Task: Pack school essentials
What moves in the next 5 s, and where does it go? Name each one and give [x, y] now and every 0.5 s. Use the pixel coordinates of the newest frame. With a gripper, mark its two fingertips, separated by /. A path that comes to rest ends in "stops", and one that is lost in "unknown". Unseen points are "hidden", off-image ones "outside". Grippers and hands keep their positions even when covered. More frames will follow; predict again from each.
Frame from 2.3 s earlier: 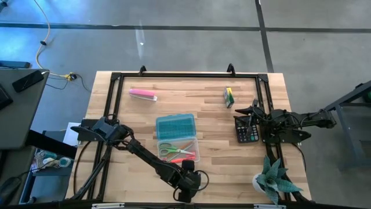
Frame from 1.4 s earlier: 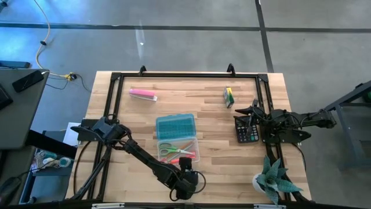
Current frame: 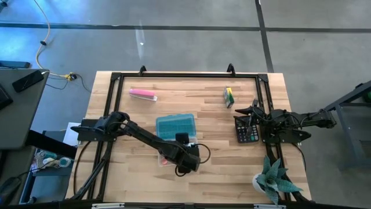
robot's left gripper: [187, 143]/[188, 156] [188, 140]/[191, 156] [188, 126]/[194, 142] [180, 113]/[187, 129] [176, 104]/[182, 118] [180, 99]/[185, 114] [175, 102]/[180, 116] [167, 99]/[174, 112] [163, 99]/[168, 112] stops
robot's right gripper: [234, 116]/[235, 111] [234, 116]/[235, 111] [234, 116]/[235, 111] [234, 116]/[235, 111] [234, 116]/[235, 111] [234, 116]/[235, 111] [234, 116]/[235, 111] [235, 112]/[236, 107] [246, 95]/[249, 90] [244, 90]/[251, 84] [235, 95]/[241, 91]

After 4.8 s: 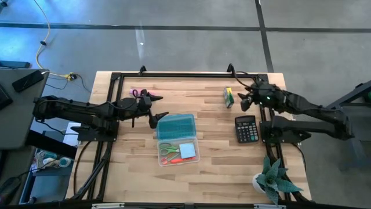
yellow and green crayon box: [228, 97] [228, 97] [228, 97] [228, 97] [228, 97] [218, 105] [206, 114] [194, 124] [180, 140] [178, 147] [180, 145]
robot's left gripper: [163, 98]/[168, 112] [163, 99]/[168, 113] [163, 99]/[168, 113] [163, 99]/[168, 113] [163, 99]/[168, 113] [163, 99]/[168, 113] [162, 101]/[168, 111] [160, 105]/[166, 114] [157, 102]/[165, 112] [157, 102]/[164, 112] [154, 98]/[160, 109]
robot's right gripper: [238, 94]/[244, 88] [232, 95]/[239, 92] [226, 97]/[233, 94] [225, 99]/[232, 97] [227, 99]/[229, 99] [222, 102]/[223, 101] [209, 109]/[210, 108] [195, 125]/[196, 123] [183, 143]/[183, 141] [180, 151]/[180, 149] [182, 146]/[182, 144]

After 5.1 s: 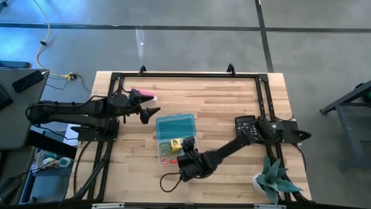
robot's left gripper: [154, 98]/[160, 108] [153, 98]/[159, 110] [153, 99]/[159, 110] [153, 102]/[156, 115] [151, 105]/[155, 118] [147, 108]/[153, 121] [149, 125]/[154, 137] [154, 144]/[157, 157] [151, 149]/[155, 162] [153, 151]/[158, 163] [154, 151]/[159, 163]
robot's right gripper: [182, 146]/[182, 144] [182, 149]/[181, 144] [179, 154]/[179, 149] [194, 133]/[196, 128] [209, 112]/[212, 108] [204, 121]/[207, 117] [193, 109]/[195, 104] [192, 104]/[194, 101] [192, 109]/[194, 106] [192, 109]/[194, 106] [192, 105]/[193, 101]

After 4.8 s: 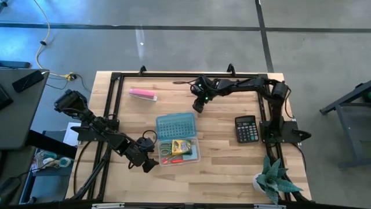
light blue sticky note pad: [190, 152] [190, 152] [190, 152] [190, 152] [191, 150] [190, 148] [189, 145] [188, 143] stops
yellow and green crayon box: [182, 147] [182, 147] [182, 147] [182, 147] [183, 145] [183, 142] [182, 139] [181, 136] stops
clear pencil case with blue lid: [178, 139] [178, 139] [178, 139] [178, 139] [179, 138] [179, 134] [179, 131] [178, 128] [178, 129] stops
robot's left gripper: [154, 151]/[159, 163] [154, 151]/[159, 163] [154, 151]/[159, 163] [154, 151]/[158, 163] [156, 148]/[160, 161] [158, 144]/[161, 157] [158, 145]/[161, 158] [159, 141]/[165, 153] [160, 141]/[166, 152] [160, 140]/[166, 151] [161, 137]/[168, 148]
robot's right gripper: [192, 107]/[194, 103] [190, 114]/[190, 110] [190, 115]/[191, 111] [190, 116]/[191, 112] [191, 113]/[192, 111] [194, 108]/[194, 108] [194, 104]/[195, 104] [194, 105]/[194, 105] [194, 105]/[194, 105] [195, 108]/[195, 108] [195, 118]/[195, 118]

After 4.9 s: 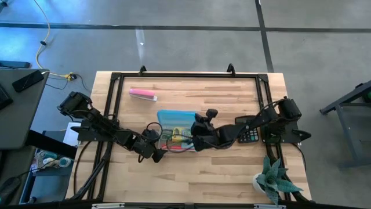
clear pencil case with blue lid: [177, 131] [176, 131] [176, 131] [176, 133] [175, 135] [174, 139] stops
robot's left gripper: [161, 139]/[167, 150] [161, 136]/[168, 146] [161, 135]/[169, 145] [161, 138]/[168, 149] [159, 142]/[165, 153] [153, 141]/[158, 154] [139, 139]/[145, 152] [131, 115]/[137, 129] [153, 110]/[157, 122] [161, 118]/[163, 127] [162, 125]/[163, 128]
robot's right gripper: [195, 116]/[195, 116] [194, 124]/[194, 123] [193, 128]/[194, 127] [193, 128]/[194, 128] [193, 130]/[193, 129] [193, 133]/[193, 132] [193, 133]/[193, 132] [193, 136]/[193, 136] stops

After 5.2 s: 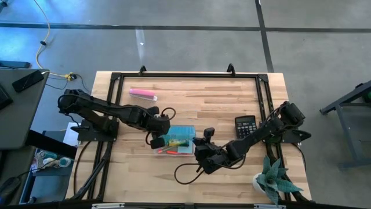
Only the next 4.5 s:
robot's left gripper: [163, 129]/[163, 130] [162, 133]/[162, 134] [160, 140]/[160, 140] [166, 145]/[166, 146] [165, 142]/[165, 143] [167, 136]/[167, 136] [167, 119]/[167, 120] [161, 114]/[161, 114] [153, 113]/[153, 114] [149, 114]/[149, 114]
robot's right gripper: [193, 140]/[193, 138] [192, 143]/[192, 140] [190, 151]/[190, 148] [186, 146]/[186, 143] [184, 145]/[185, 142] [185, 135]/[185, 132] [194, 115]/[195, 112] [206, 104]/[207, 101] [224, 96]/[226, 94] [232, 101]/[233, 99]

